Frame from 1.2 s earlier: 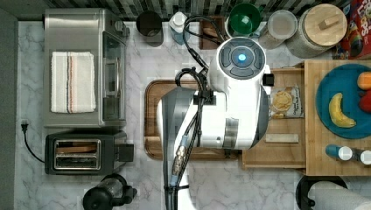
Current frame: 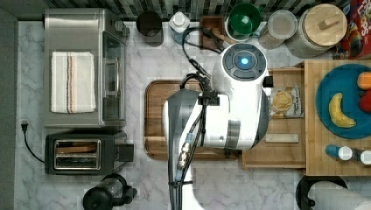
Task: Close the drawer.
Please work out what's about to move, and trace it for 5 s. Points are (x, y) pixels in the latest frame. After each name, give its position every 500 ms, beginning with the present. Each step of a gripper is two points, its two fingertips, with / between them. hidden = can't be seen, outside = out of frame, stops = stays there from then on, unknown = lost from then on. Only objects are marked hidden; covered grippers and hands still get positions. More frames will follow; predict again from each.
wooden drawer with black handle: (272, 118) (272, 118) (272, 118) (272, 118) (272, 118) (274, 118) (280, 118) (292, 117) (304, 117) (317, 116) (324, 116)
small bag of potato chips: (277, 104) (277, 104) (277, 104) (277, 104) (277, 104) (279, 104) (285, 104) hidden hidden hidden hidden
pale rectangular bar: (282, 138) (282, 138) (282, 138) (282, 138) (282, 138) (283, 138) (290, 138) hidden hidden hidden hidden
gripper: (226, 107)/(213, 98) (220, 107)/(193, 97) (203, 109)/(187, 106) (196, 109)/(191, 109) (204, 115)/(200, 115) (218, 121)/(214, 121) (234, 110)/(229, 110) (247, 109)/(242, 110) (270, 109)/(266, 110) (287, 109)/(282, 110) (287, 109)/(282, 110)

